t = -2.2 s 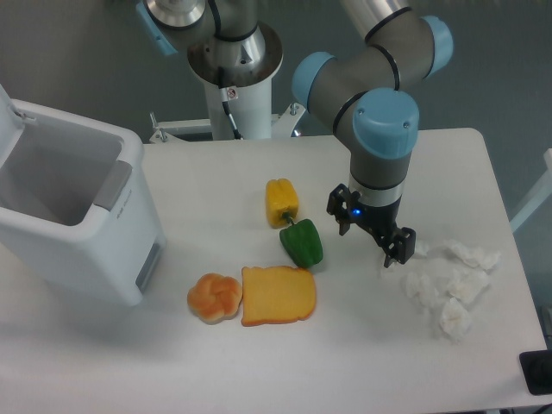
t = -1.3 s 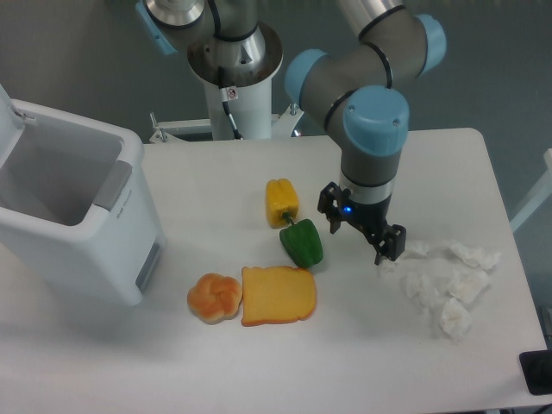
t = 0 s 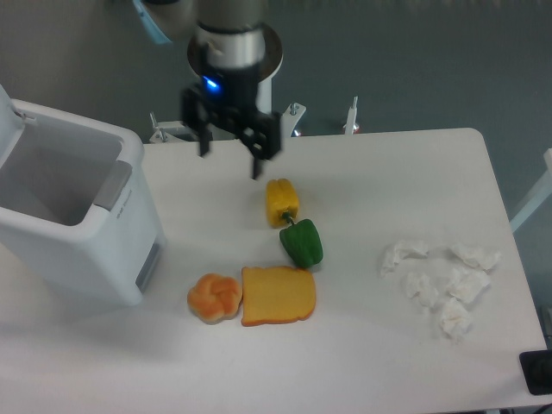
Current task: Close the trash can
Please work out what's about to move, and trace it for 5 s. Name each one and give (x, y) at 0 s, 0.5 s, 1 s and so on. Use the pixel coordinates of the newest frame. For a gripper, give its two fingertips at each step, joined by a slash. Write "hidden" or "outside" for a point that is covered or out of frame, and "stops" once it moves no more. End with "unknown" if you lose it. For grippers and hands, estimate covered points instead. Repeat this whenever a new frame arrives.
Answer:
white trash can lid: (5, 126) (5, 126) (5, 126) (5, 126) (5, 126) (5, 123) (5, 119) (4, 114) (7, 107) (18, 126) (28, 140)
gripper: (252, 172)/(203, 152) (161, 127)/(112, 104) (76, 92)/(28, 62) (23, 73)/outside (1, 82)/outside outside (5, 82)/outside (31, 89)/outside (60, 109)/outside (82, 133)/(21, 110) (95, 154)/(34, 132)

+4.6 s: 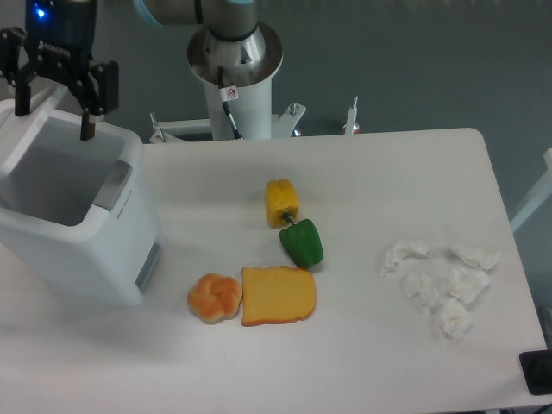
white trash can lid: (21, 131) (31, 143) (40, 154) (46, 161) stops
gripper: (86, 138)/(25, 115) (101, 160)/(40, 139) (118, 178)/(58, 159) (125, 190)/(66, 172) (129, 193)/(69, 176) (141, 195)/(81, 179) (149, 200)/(90, 185) (152, 200)/(93, 185) (164, 197)/(100, 185) (271, 224)/(209, 218) (370, 266)/(311, 258)

